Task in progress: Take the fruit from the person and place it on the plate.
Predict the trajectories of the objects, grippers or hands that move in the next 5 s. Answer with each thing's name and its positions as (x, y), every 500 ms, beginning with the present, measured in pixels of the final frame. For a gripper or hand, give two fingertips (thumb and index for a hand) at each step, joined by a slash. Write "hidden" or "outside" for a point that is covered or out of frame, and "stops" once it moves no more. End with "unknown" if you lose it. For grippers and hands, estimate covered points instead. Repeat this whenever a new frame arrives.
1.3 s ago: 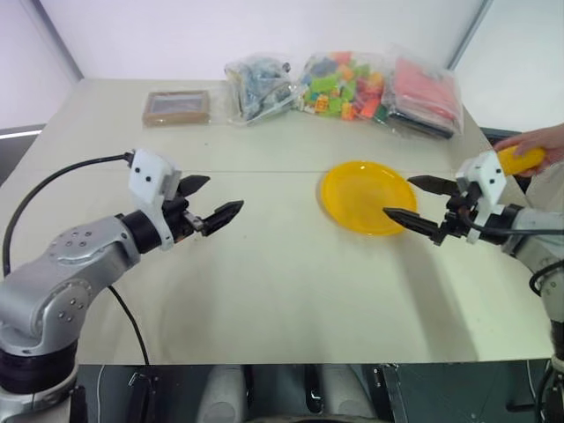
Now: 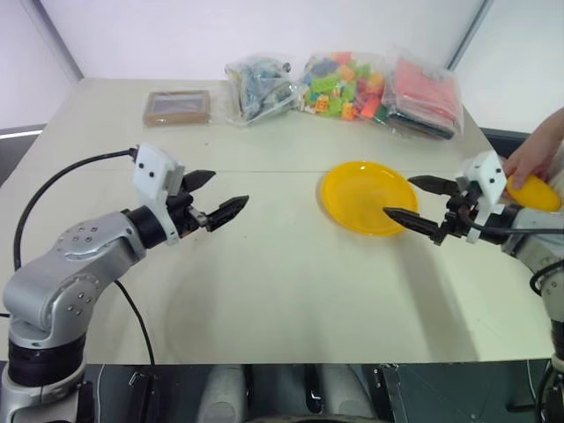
yellow mango: (533, 192) (334, 54) (271, 41) (270, 43) (269, 43) (267, 43) (274, 53) (315, 105) (364, 169) (358, 173) (351, 176)
left gripper: (216, 173)/(249, 197) (219, 171)/(252, 195) (225, 117)/(264, 123) (234, 98)/(271, 97) (243, 71)/(280, 72) (249, 58)/(278, 58) (259, 63)/(282, 64) (300, 113)/(318, 119) (345, 166)/(358, 180) (312, 148)/(330, 170) (279, 130)/(302, 161)
right gripper: (407, 179)/(382, 209) (406, 177)/(382, 207) (397, 160)/(371, 190) (393, 126)/(364, 154) (392, 119)/(362, 147) (392, 125)/(362, 153) (398, 135)/(369, 163) (418, 150)/(386, 180) (433, 164)/(397, 194) (424, 175)/(390, 206) (415, 186)/(383, 217)
human hand: (516, 187)/(501, 175) (318, 36)/(312, 39) (251, 17)/(253, 12) (248, 18)/(251, 11) (247, 19)/(250, 12) (246, 18)/(249, 11) (263, 19)/(257, 16) (290, 21)/(271, 25) (508, 182)/(475, 168) (517, 191)/(473, 168) (526, 199)/(470, 168)

